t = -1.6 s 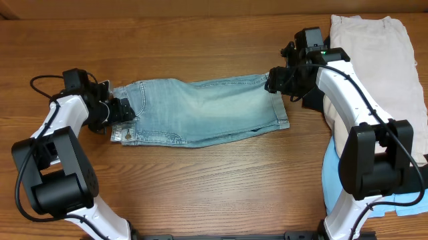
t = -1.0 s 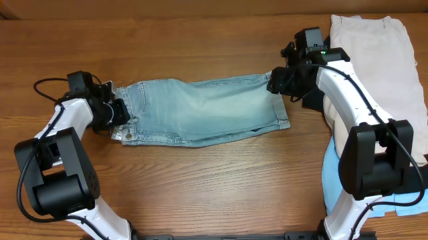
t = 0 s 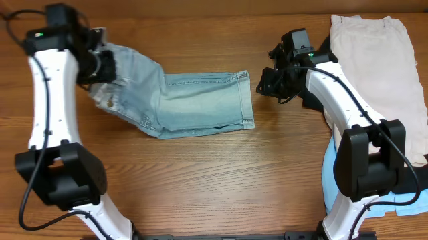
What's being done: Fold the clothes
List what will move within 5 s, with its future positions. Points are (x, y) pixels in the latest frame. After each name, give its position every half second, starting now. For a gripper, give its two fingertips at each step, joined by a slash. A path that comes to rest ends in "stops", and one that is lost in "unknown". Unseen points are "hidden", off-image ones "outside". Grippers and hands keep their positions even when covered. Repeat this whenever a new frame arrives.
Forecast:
light blue denim shorts: (168, 97) (173, 95) (177, 93) (180, 91) (180, 91) (189, 92) (197, 93) (202, 95) (206, 96) (205, 93) (179, 78)
robot's left gripper: (118, 74)/(120, 74) (181, 66)/(183, 66) (165, 68)/(167, 68) (129, 55)/(132, 56) (135, 56)/(138, 56) (152, 55)/(154, 55) (198, 67)/(200, 68) (200, 79)/(230, 87) (196, 87)/(224, 99) (199, 106)/(219, 124) (183, 89)/(209, 99)
robot's right gripper: (258, 91)/(265, 92) (261, 93)/(261, 94) (259, 103)/(259, 103) (256, 102)/(256, 102) (242, 96)/(242, 96) (243, 99)/(243, 99) (243, 99)/(244, 99) (251, 97)/(252, 98) (290, 72)/(300, 76) (283, 73)/(298, 79) (283, 74)/(298, 80)

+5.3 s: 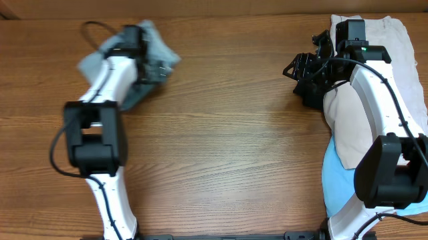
light blue denim shorts: (128, 64) (94, 62) (68, 63) (52, 67) (47, 65) (47, 65) (47, 65) (47, 65) (49, 64) (53, 62) (67, 59)
robot's left gripper: (129, 78)/(158, 74) (79, 74)/(103, 60) (75, 72)/(100, 59) (55, 82)/(76, 63) (51, 74)/(72, 56) (39, 41)/(66, 25) (26, 50)/(65, 34) (24, 79)/(57, 66) (47, 95)/(77, 86) (56, 81)/(85, 75) (76, 66)/(104, 64)
robot's right gripper: (283, 74)/(299, 80) (283, 75)/(299, 82) (277, 78)/(293, 83) (277, 80)/(294, 86) (279, 80)/(296, 86) (276, 78)/(300, 85) (266, 65)/(299, 66) (268, 72)/(301, 73) (271, 78)/(305, 77) stops

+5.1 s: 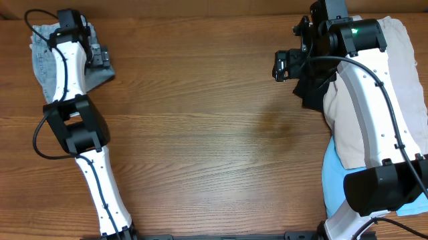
light blue denim shorts: (70, 59) (78, 59) (79, 59) (79, 58) (77, 52) (82, 52) (90, 52) (98, 54) (106, 59) (110, 61) (104, 54)
robot's left gripper: (78, 64)/(107, 62) (81, 63)/(109, 53) (66, 81)/(91, 64) (72, 81)/(98, 70) (60, 60)/(90, 57) (63, 55)/(93, 54) (82, 51)/(111, 53) (89, 54)/(118, 56) (112, 84)/(139, 78) (111, 97)/(137, 90) (91, 84)/(120, 80)

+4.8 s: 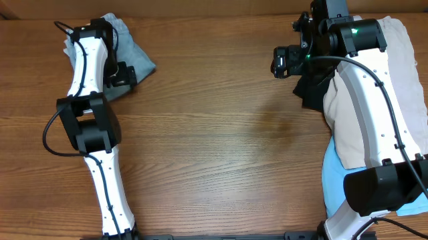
light blue denim shorts: (108, 59) (98, 47) (87, 46) stops
robot's left gripper: (101, 92)/(130, 87) (78, 79)/(108, 78) (56, 85)/(87, 83) (74, 69)/(106, 66) (69, 15)/(110, 14) (75, 21)/(115, 19) stops
robot's right gripper: (271, 73)/(305, 72) (271, 72)/(305, 70) (271, 71)/(305, 70) (272, 54)/(309, 52) (282, 81)/(322, 76) (281, 78)/(322, 73) (269, 34)/(315, 23) (302, 87)/(345, 80) (295, 133)/(331, 127) (293, 142)/(328, 136) (293, 142)/(328, 137)

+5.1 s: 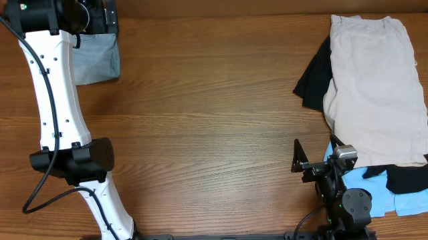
robot's left gripper: (76, 21)/(115, 19) (76, 21)/(115, 19) (88, 23)/(127, 23) (96, 65)/(142, 72) (108, 106)/(149, 111) (113, 132)/(150, 135) (117, 140)/(152, 141) stops

